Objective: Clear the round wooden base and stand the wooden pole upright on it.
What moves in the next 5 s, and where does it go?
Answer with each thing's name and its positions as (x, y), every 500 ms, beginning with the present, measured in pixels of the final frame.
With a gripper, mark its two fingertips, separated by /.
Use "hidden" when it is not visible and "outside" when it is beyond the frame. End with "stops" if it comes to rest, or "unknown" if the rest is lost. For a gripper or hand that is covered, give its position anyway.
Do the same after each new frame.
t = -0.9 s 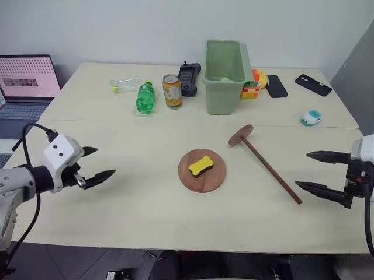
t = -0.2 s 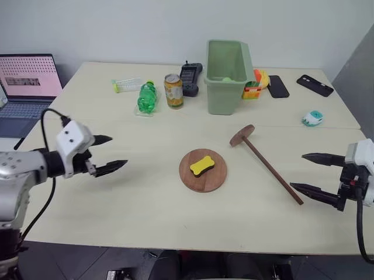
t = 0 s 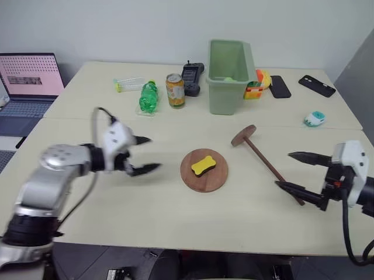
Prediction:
yellow and black sponge: (202, 166) (202, 166) (204, 166) (193, 149) (110, 153) (72, 159) (71, 160) (65, 164) (68, 164) (67, 164) (65, 164)
wooden pole with round top: (261, 157) (261, 157) (261, 157) (261, 157) (264, 158) (262, 158) (263, 158) (258, 155) (260, 156) (261, 153) (257, 138)
left gripper: (161, 164)/(152, 140) (200, 175)/(192, 153) (208, 172)/(200, 157) (202, 154)/(192, 144) (120, 151)/(105, 149) (87, 155)/(67, 153) (111, 144)/(87, 132) (188, 180)/(185, 150) (198, 188)/(197, 157) (202, 188)/(201, 157) (194, 180)/(190, 149)
right gripper: (275, 181)/(288, 154) (247, 187)/(261, 161) (244, 189)/(258, 163) (238, 194)/(250, 164) (210, 187)/(214, 153) (198, 182)/(200, 148) (218, 166)/(226, 136) (249, 153)/(267, 138) (243, 157)/(256, 145) (247, 152)/(253, 147) (245, 139)/(249, 135)

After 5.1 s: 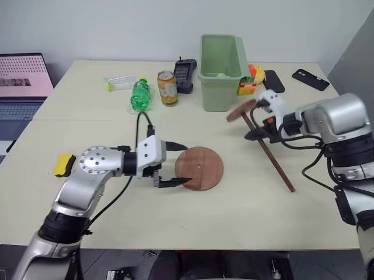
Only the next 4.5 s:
yellow and black sponge: (64, 164) (64, 164) (64, 164) hidden hidden hidden (64, 164) (64, 164) (70, 165) (73, 165)
wooden pole with round top: (257, 136) (218, 105) (201, 113) (199, 118) (196, 121) (197, 121) (197, 121) (195, 124) (196, 125) (203, 128)
left gripper: (193, 178)/(189, 148) (166, 182)/(160, 153) (167, 182)/(162, 153) (168, 182)/(162, 153) (169, 182)/(163, 153) (169, 183)/(164, 153) (169, 184)/(164, 155) stops
right gripper: (244, 137)/(248, 134) (202, 109)/(205, 105) (184, 114)/(188, 109) (182, 119)/(186, 114) (180, 124)/(185, 119) (182, 124)/(186, 119) (181, 124)/(185, 119) (180, 127)/(185, 122) (182, 127)/(186, 123) (188, 130)/(192, 126)

